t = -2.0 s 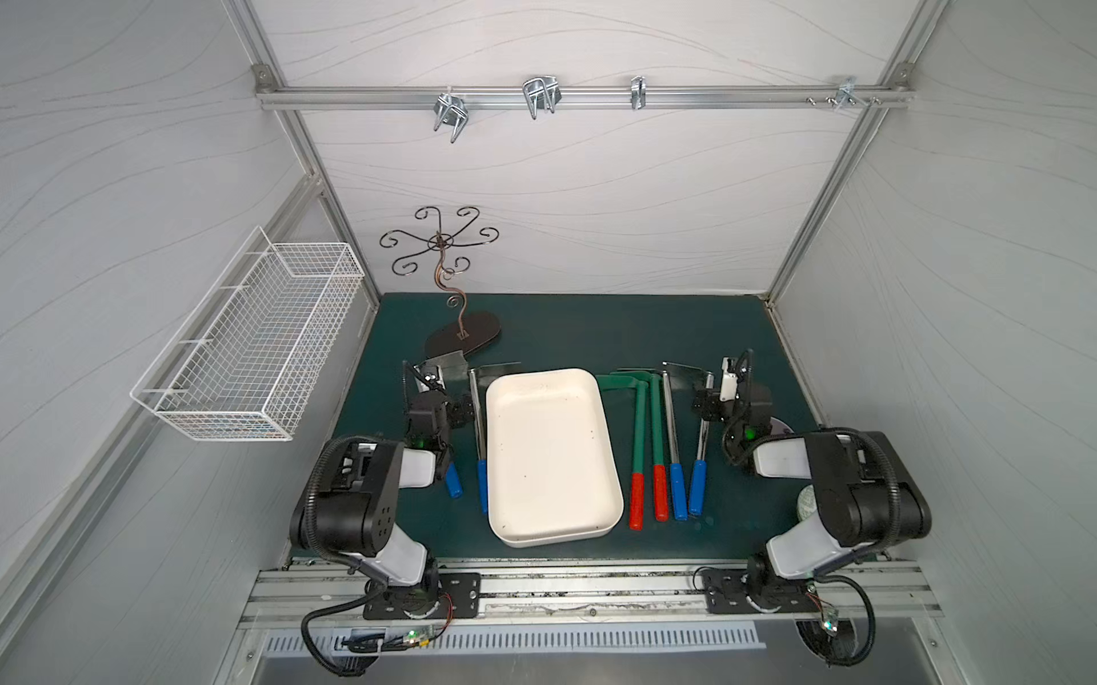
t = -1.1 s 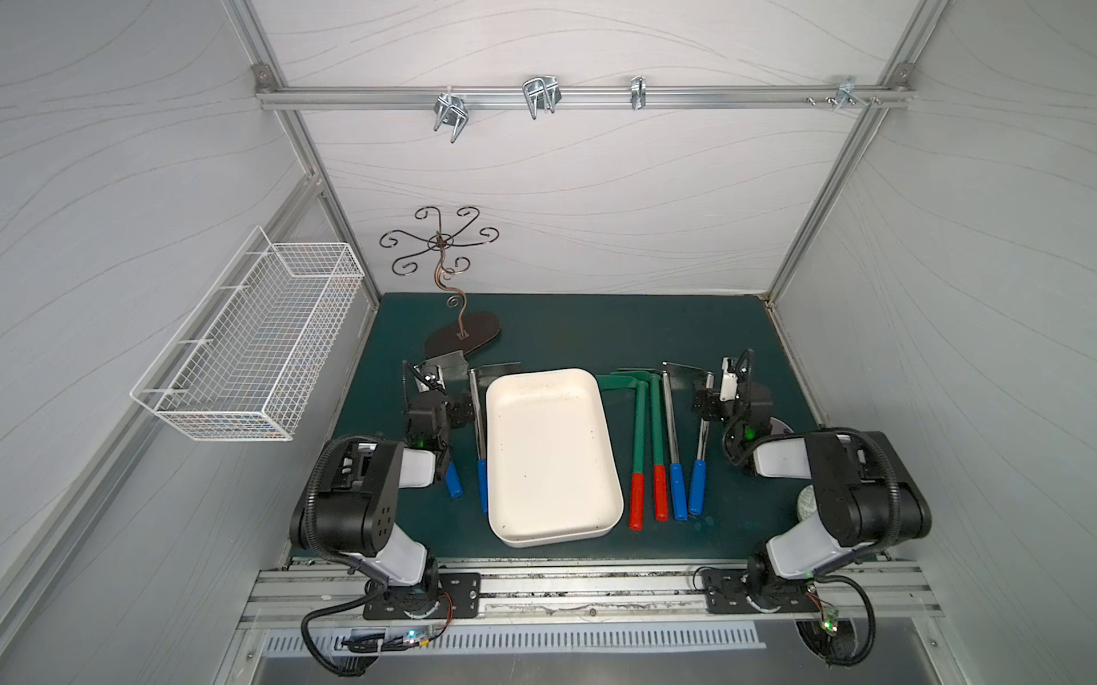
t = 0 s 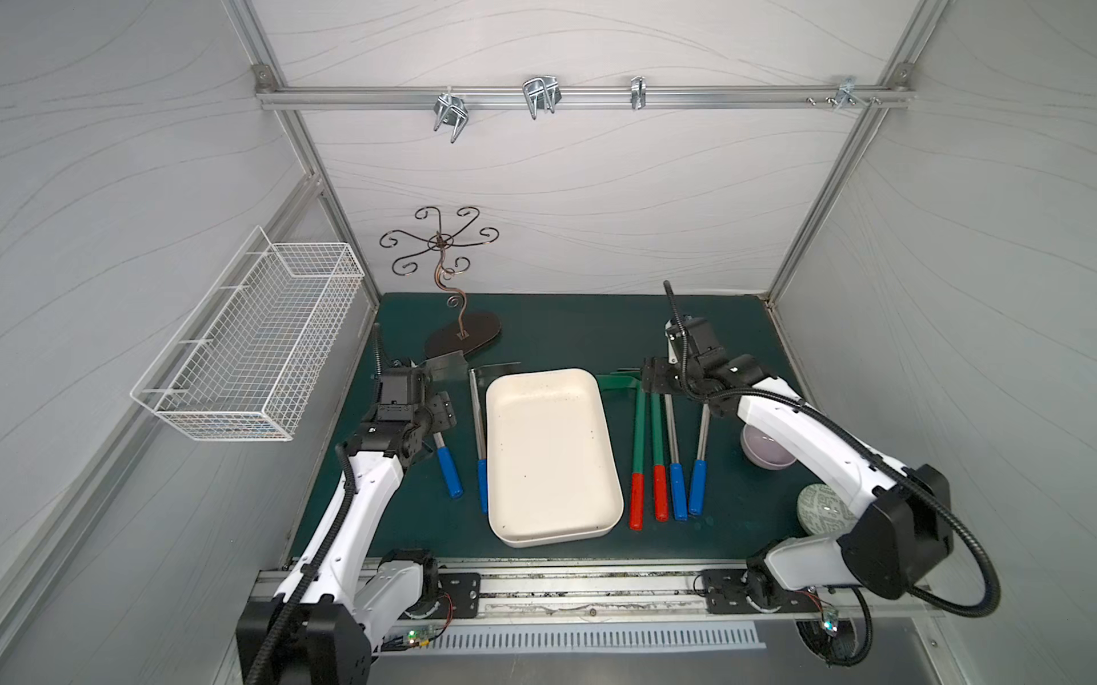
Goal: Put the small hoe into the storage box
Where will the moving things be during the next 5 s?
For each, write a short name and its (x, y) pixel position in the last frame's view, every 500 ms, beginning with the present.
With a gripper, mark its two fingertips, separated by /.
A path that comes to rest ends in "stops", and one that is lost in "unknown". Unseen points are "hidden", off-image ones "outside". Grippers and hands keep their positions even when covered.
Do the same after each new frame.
green hoe with red handle: (633, 445) (633, 445) (633, 445) (633, 445) (633, 445) (633, 445) (633, 445) (634, 445) (637, 436) (614, 421) (572, 442)
robot's left gripper: (411, 415)/(444, 404) (416, 428)/(445, 416) (428, 434)/(455, 423) (431, 428)/(459, 418) stops
robot's right gripper: (644, 372)/(678, 375) (638, 402)/(666, 407) (639, 407)/(665, 413) (635, 412)/(655, 418) (629, 424)/(649, 430) (630, 427)/(649, 432) (629, 423)/(642, 426) (634, 424)/(642, 425) (642, 407)/(650, 408) (605, 388)/(614, 387) (568, 413)/(577, 412)

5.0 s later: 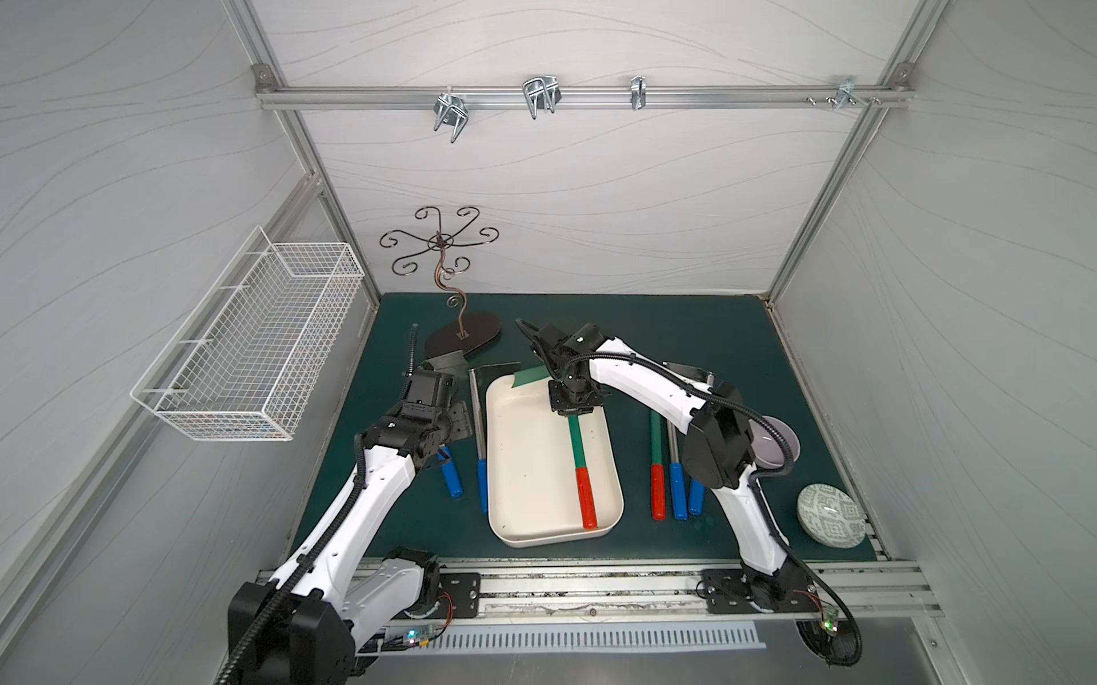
green hoe with red handle: (653, 440) (653, 440) (653, 440) (653, 440) (653, 440) (653, 440) (653, 440) (654, 436) (657, 414) (634, 414) (609, 429)
robot's left gripper: (432, 424)/(461, 416) (432, 424)/(461, 416) (432, 424)/(461, 416) (432, 425)/(461, 417) (432, 425)/(461, 417) (432, 425)/(461, 417) (432, 425)/(461, 417) (432, 425)/(461, 417) (431, 424)/(462, 416) (493, 397)/(515, 389) (556, 383)/(570, 373)
robot's right gripper: (567, 413)/(576, 412) (583, 422)/(591, 422) (581, 425)/(589, 425) (572, 412)/(590, 411) (646, 385)/(667, 387) (642, 430)/(660, 431) (645, 425)/(663, 426) (644, 421)/(660, 422) (654, 405)/(661, 406) (626, 387)/(629, 391) (589, 402)/(590, 406)

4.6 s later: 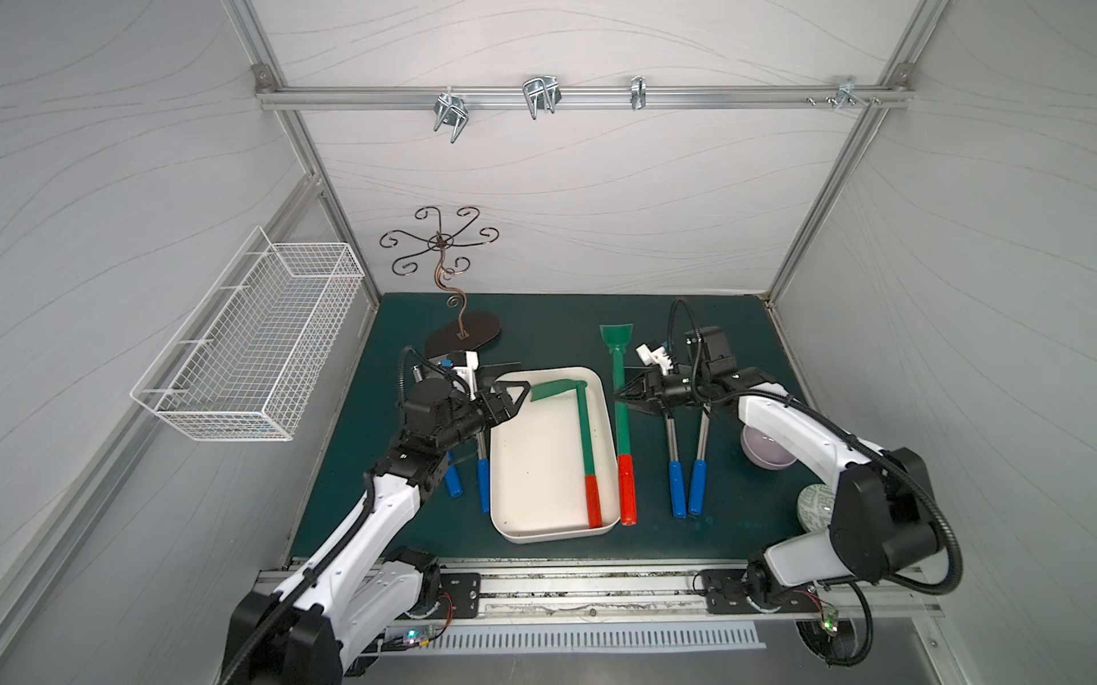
green hoe with red handle: (622, 425) (606, 429) (591, 435) (584, 444) (578, 443) (554, 435) (529, 439) (523, 426) (526, 429) (530, 437) (533, 444)
robot's left gripper: (510, 394)/(529, 385) (560, 382)/(574, 371) (575, 379)/(585, 370) (584, 372)/(587, 368) (574, 373)/(577, 369) (529, 380)/(536, 377) (506, 384)/(514, 382) (502, 370)/(510, 368) (503, 381)/(510, 380) (508, 393)/(515, 391) (511, 399)/(518, 398)
robot's right gripper: (613, 397)/(616, 401) (586, 404)/(587, 408) (576, 408)/(577, 412) (570, 412)/(572, 416) (568, 411)/(569, 414) (614, 368)/(623, 373) (657, 377)/(670, 382) (664, 382)/(678, 385) (664, 389)/(678, 394) stops

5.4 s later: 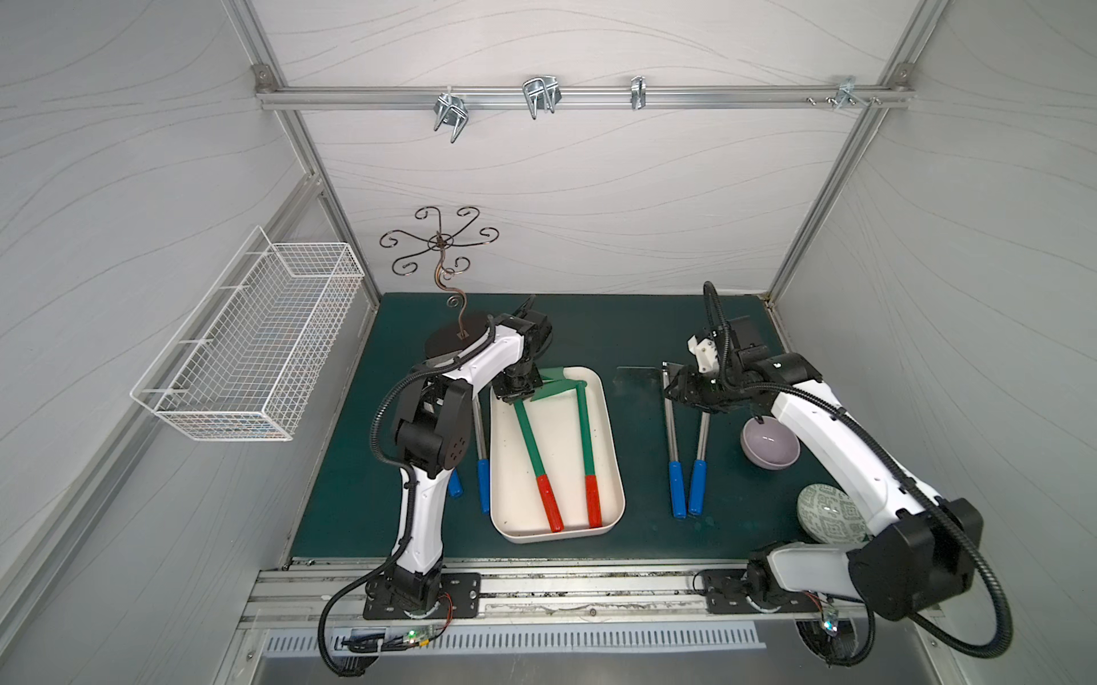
steel hoe with blue handle: (669, 437) (669, 437) (669, 437) (669, 437) (669, 437) (669, 437) (669, 437) (669, 437) (670, 438) (672, 438) (648, 424)
robot's left gripper: (513, 402)/(520, 400) (515, 406)/(522, 404) (515, 409)/(525, 407) (511, 402)/(529, 398) (488, 387)/(516, 380) (466, 416)/(494, 413) stops
robot's right gripper: (665, 394)/(679, 398) (664, 394)/(678, 399) (664, 394)/(679, 399) (664, 396)/(679, 401) (672, 398)/(689, 403) (669, 409)/(688, 412) (661, 399)/(678, 401) (656, 392)/(672, 392) (660, 397)/(668, 396) (659, 393)/(667, 392) (638, 364)/(646, 363)

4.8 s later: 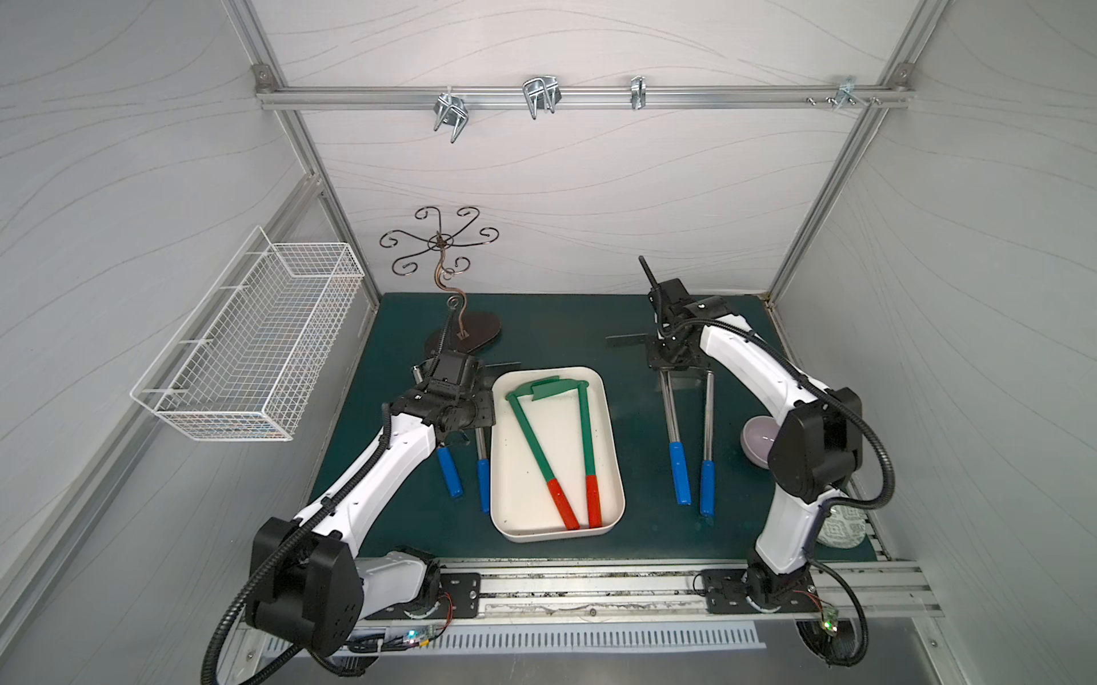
steel hoe with blue handle: (667, 420) (610, 434) (590, 444) (585, 448) (583, 448) (582, 444) (582, 439) (581, 448) stops
robot's right gripper: (655, 365)/(664, 365) (591, 375)/(600, 374) (583, 396)/(592, 395) (586, 393)/(595, 392) (585, 397)/(594, 396) (584, 392)/(593, 392) (585, 386)/(594, 386) (584, 400)/(592, 400) stops

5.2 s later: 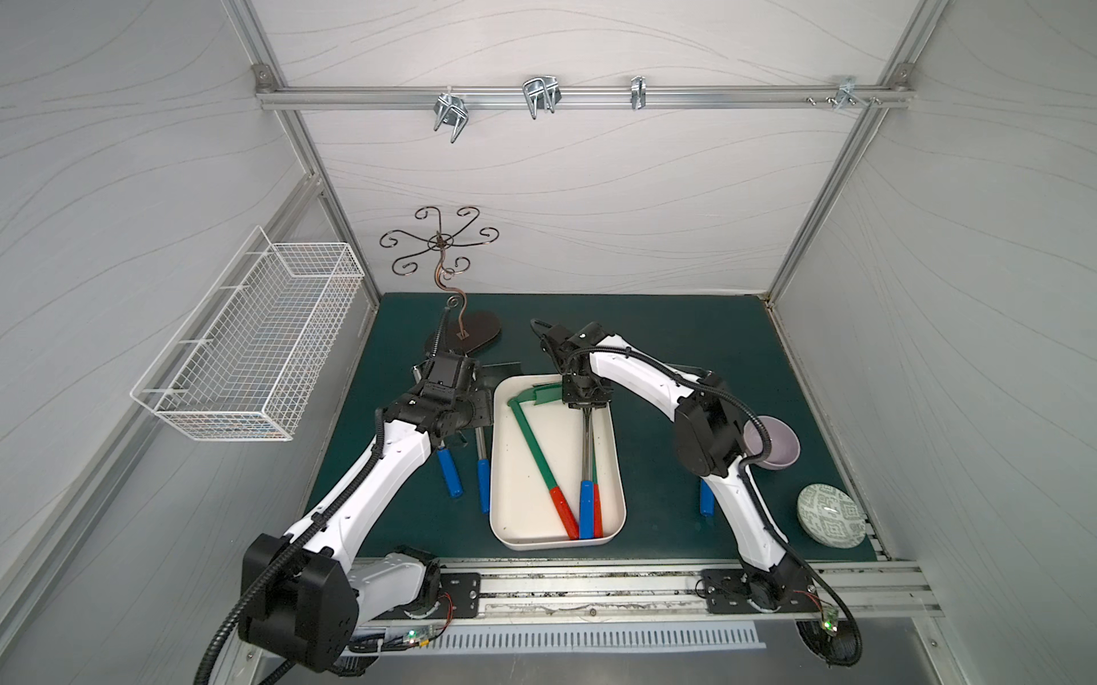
steel hoe with blue handle: (483, 435) (483, 435) (483, 435) (483, 435) (483, 435) (479, 439) (469, 444) (526, 444) (564, 421) (566, 412) (566, 409)
robot's left gripper: (462, 409)/(488, 406) (460, 411)/(488, 407) (443, 416)/(469, 410) (454, 392)/(478, 386) (465, 405)/(482, 401) (466, 406)/(473, 405) (450, 398)/(458, 396) (519, 395)/(527, 393) (549, 381)/(556, 379) (550, 373)/(557, 371) (549, 371)/(557, 369)
robot's right gripper: (580, 406)/(595, 406) (589, 377)/(609, 378) (655, 374)/(677, 378) (665, 382)/(686, 387) (662, 383)/(682, 388) (663, 382)/(682, 387) (652, 384)/(672, 388) (600, 418)/(620, 419) (582, 439)/(601, 437) (560, 460)/(581, 458) (564, 457)/(573, 456)

